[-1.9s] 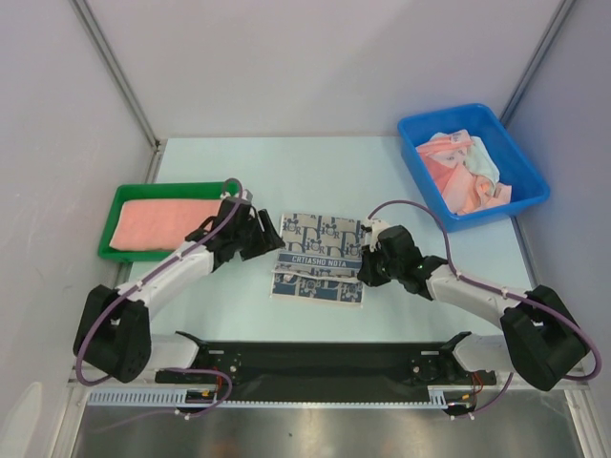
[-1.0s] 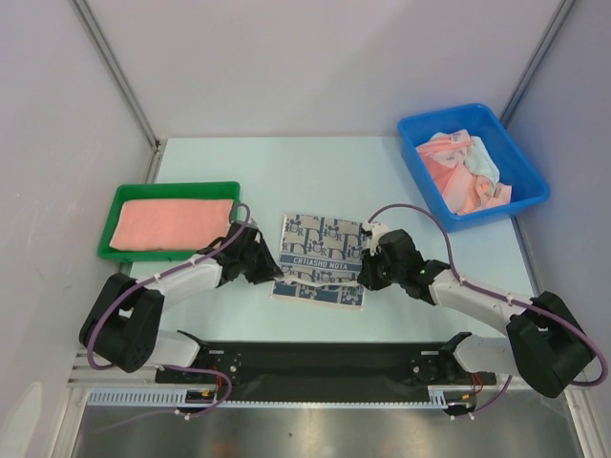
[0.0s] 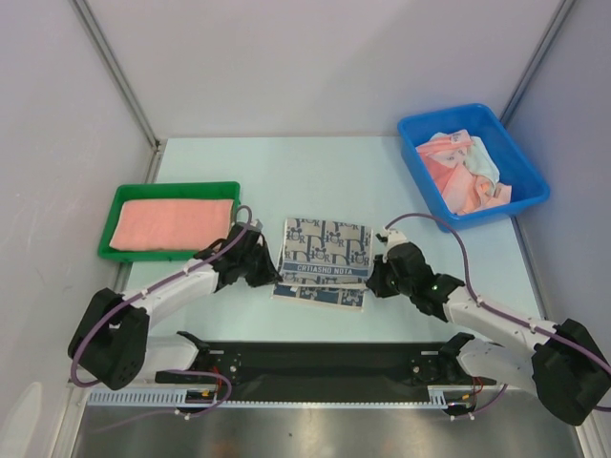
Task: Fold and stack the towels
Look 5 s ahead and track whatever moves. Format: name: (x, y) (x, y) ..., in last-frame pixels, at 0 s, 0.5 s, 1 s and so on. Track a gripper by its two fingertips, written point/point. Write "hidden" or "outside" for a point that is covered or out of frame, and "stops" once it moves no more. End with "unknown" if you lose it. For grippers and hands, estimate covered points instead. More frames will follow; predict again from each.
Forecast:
blue patterned towel: (323, 263) (322, 266) (323, 272) (324, 274) (325, 277) (326, 280) stops
robot's left gripper: (280, 279)/(280, 279) (274, 273)/(274, 273) (270, 293)/(270, 293) (271, 294)/(271, 294) (272, 294)/(272, 294) (273, 308)/(273, 308) (263, 305)/(274, 302) (262, 290)/(277, 287) (298, 280)/(311, 279) (293, 292)/(306, 290) (296, 289)/(310, 285)
robot's right gripper: (368, 283)/(368, 283) (359, 279)/(359, 279) (357, 309)/(357, 309) (356, 305)/(356, 305) (359, 310)/(359, 310) (362, 325)/(364, 324) (360, 321)/(364, 321) (357, 324)/(362, 324) (374, 264)/(383, 269) (371, 261)/(374, 263) (370, 243)/(371, 244)

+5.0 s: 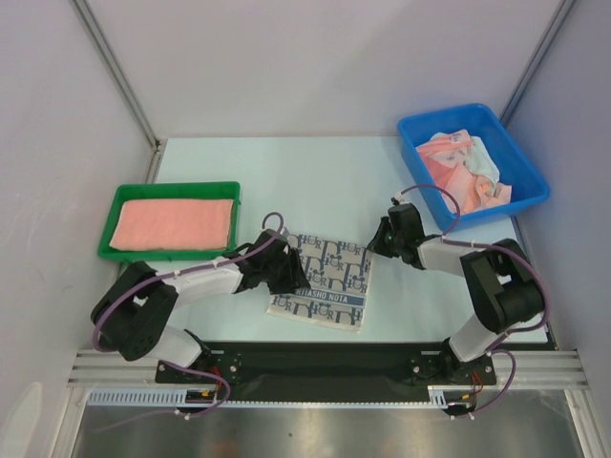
blue patterned towel: (322, 281) (327, 279) (328, 276) (329, 273) (329, 270) (329, 268) (329, 268) (330, 263) (334, 247) stops
robot's left gripper: (295, 290)/(309, 286) (310, 255)/(326, 251) (301, 236)/(315, 233) (293, 225)/(308, 221) (298, 201)/(313, 206) (293, 217)/(303, 222) (294, 220)/(298, 222) (295, 222)/(295, 222) (278, 204)/(285, 207) (262, 197)/(271, 198) (284, 251)/(292, 251)
robot's right gripper: (369, 246)/(370, 246) (363, 223)/(367, 224) (368, 253)/(371, 254) (365, 225)/(368, 225) (368, 221)/(377, 220) (375, 232)/(383, 230) (376, 237)/(379, 236) (376, 229)/(376, 229) (371, 206)/(371, 206) (371, 195)/(379, 195) (368, 250)/(374, 250)

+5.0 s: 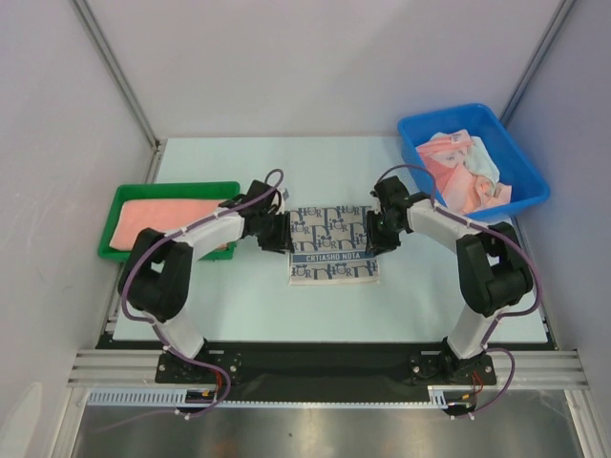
robot's left gripper: (286, 252)/(293, 251) (291, 258)/(291, 258) (288, 258)/(288, 258) (288, 258)/(288, 258) (288, 258)/(288, 258) (288, 258)/(288, 258) (286, 223)/(300, 224) (289, 207)/(301, 213) (286, 207)/(294, 212) (288, 211)/(294, 214) (292, 210)/(292, 210)
robot's right gripper: (367, 252)/(374, 253) (366, 254)/(372, 254) (368, 260)/(376, 260) (366, 273)/(371, 273) (369, 276)/(373, 276) (366, 281)/(370, 281) (358, 247)/(369, 245) (366, 211)/(376, 206) (367, 215)/(371, 212) stops

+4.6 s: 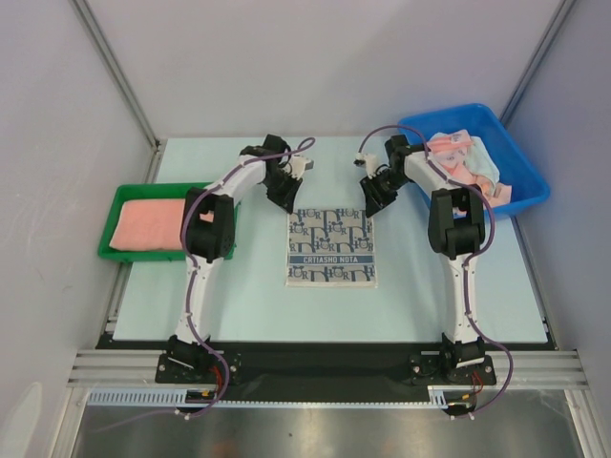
blue patterned towel: (331, 248) (331, 242) (331, 236) (331, 245) (331, 254) stops
robot's left gripper: (291, 213)/(292, 213) (292, 210)/(292, 210) (290, 195)/(290, 195) (288, 227)/(288, 227) (287, 246)/(287, 246) (287, 261)/(287, 261) (281, 259)/(292, 263) (283, 275)/(293, 275) (278, 271)/(291, 271) (281, 266)/(292, 264) (288, 270)/(288, 270)
robot's right gripper: (368, 216)/(371, 213) (371, 212)/(371, 212) (376, 201)/(376, 201) (375, 227)/(375, 227) (377, 247)/(377, 247) (370, 255)/(372, 254) (375, 258)/(386, 260) (370, 270)/(379, 272) (370, 270)/(376, 271) stops

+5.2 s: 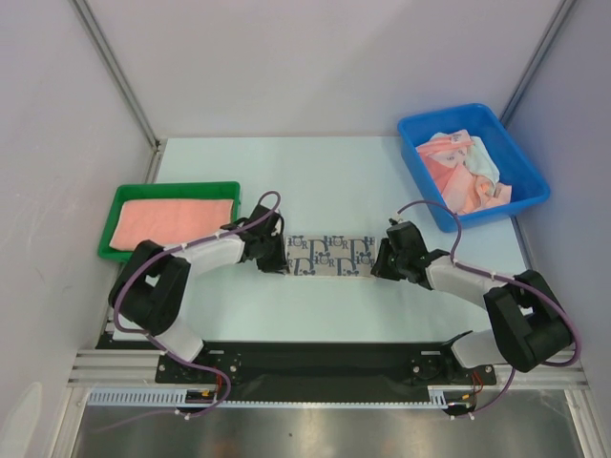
blue patterned towel: (331, 256) (331, 256) (331, 257) (329, 255) (301, 242) (238, 223) (201, 218) (188, 217) stops
robot's left gripper: (285, 271)/(287, 270) (277, 248)/(294, 247) (286, 258)/(296, 257) (291, 259)/(291, 259) (264, 225)/(264, 225) (198, 206)/(198, 206) (160, 211)/(160, 211) (139, 211)/(146, 211) (190, 193)/(221, 187) (262, 188)/(290, 189) (266, 193)/(293, 194)
robot's right gripper: (373, 271)/(377, 272) (368, 250)/(372, 251) (365, 259)/(370, 259) (358, 238)/(385, 241) (368, 232)/(396, 236) (365, 229)/(393, 234) (367, 227)/(395, 231) (363, 222)/(391, 226) (394, 142)/(425, 152) (460, 157)/(478, 169) (463, 149)/(463, 149)

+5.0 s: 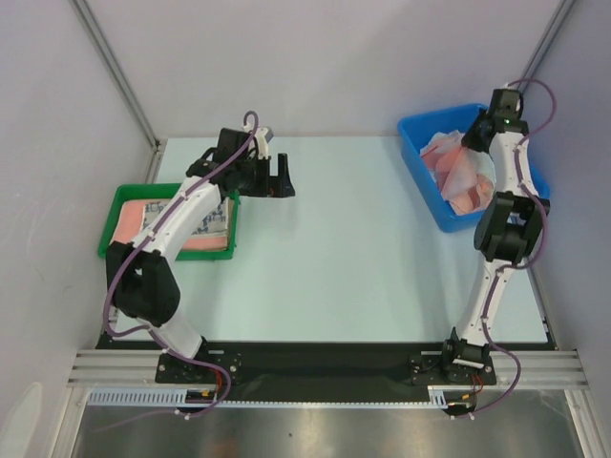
pink towel with white stripes: (456, 170) (398, 100) (359, 260) (350, 295) (350, 295) (354, 294) (359, 287) (362, 283) (364, 280) stops
robot's left gripper: (266, 192)/(294, 193) (259, 188)/(287, 186) (251, 235)/(278, 234) (234, 241)/(262, 236) (217, 236)/(243, 225) (221, 238)/(246, 229) (263, 244)/(286, 244) (296, 247)/(317, 251) (319, 247)/(332, 257) (322, 251)/(333, 260) (323, 255)/(323, 255)
robot's right gripper: (464, 143)/(464, 143) (427, 112)/(427, 112) (365, 278)/(376, 280) (312, 260)/(320, 253) (282, 301)/(287, 285) (300, 289)/(300, 289) (342, 231)/(342, 231) (376, 225)/(376, 225) (382, 224)/(382, 224) stops

